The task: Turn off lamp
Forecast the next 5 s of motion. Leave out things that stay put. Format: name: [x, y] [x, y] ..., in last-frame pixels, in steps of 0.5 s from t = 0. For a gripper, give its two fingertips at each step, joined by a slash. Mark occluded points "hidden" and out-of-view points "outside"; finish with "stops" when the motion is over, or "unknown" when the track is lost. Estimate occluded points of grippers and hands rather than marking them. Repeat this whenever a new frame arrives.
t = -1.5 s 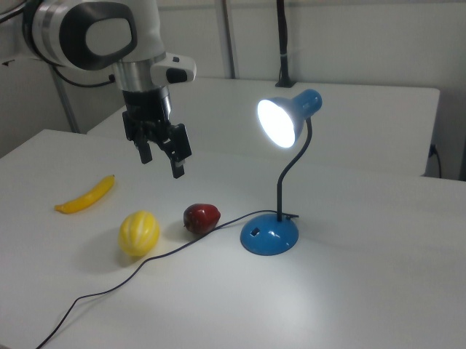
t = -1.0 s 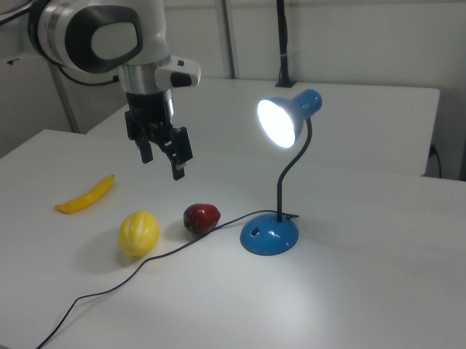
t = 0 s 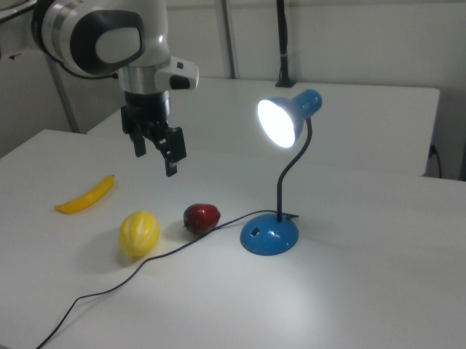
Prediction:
gripper: [172, 174]/[144, 157] [171, 169]/[143, 150] [171, 170]/[146, 153] [160, 167]/[160, 166] [176, 179]/[176, 178] [226, 204]/[226, 204] [249, 227]/[249, 227] [253, 234]/[253, 234] [256, 234]/[256, 234] [253, 234]/[253, 234] [252, 235]/[252, 235]

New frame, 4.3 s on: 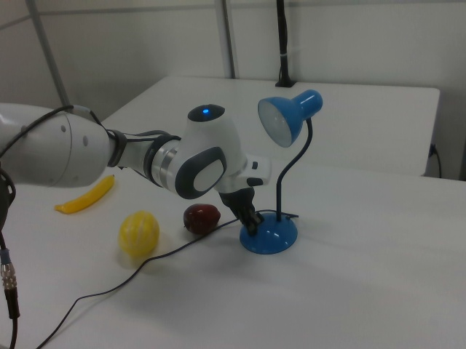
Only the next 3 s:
gripper: [253, 234]/[253, 233] [252, 235]/[252, 235] [252, 234]/[251, 234] [230, 215]/[230, 215] [166, 192]/[166, 192] [155, 178]/[142, 171] [173, 176]/[143, 161]

